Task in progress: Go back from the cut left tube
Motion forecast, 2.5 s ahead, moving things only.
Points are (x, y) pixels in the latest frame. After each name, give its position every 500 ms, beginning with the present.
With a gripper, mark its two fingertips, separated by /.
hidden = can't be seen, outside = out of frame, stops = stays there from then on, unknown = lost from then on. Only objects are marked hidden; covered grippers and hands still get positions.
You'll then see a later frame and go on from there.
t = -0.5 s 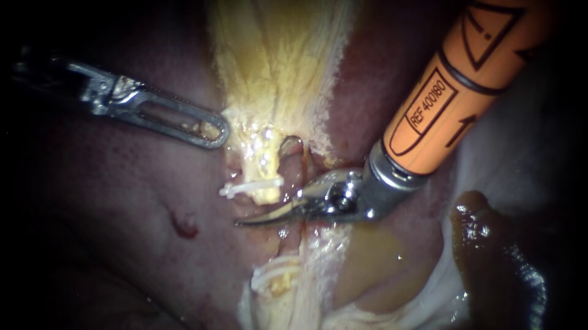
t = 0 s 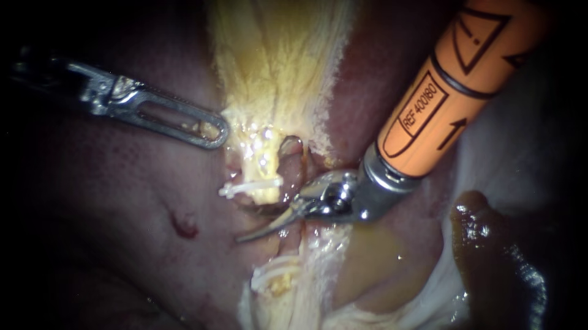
yellowish tube with white clip: (262, 168) (262, 168) (259, 167) (259, 167) (274, 170) (288, 171)
left gripper: (227, 134)/(223, 139) (226, 134)/(222, 139) (222, 134)/(219, 139) (222, 134)/(219, 139) (245, 137)/(241, 142) (266, 138)/(263, 143)
right gripper: (235, 239)/(237, 242) (231, 246)/(233, 248) (327, 194)/(333, 245) (365, 169)/(372, 219) stops

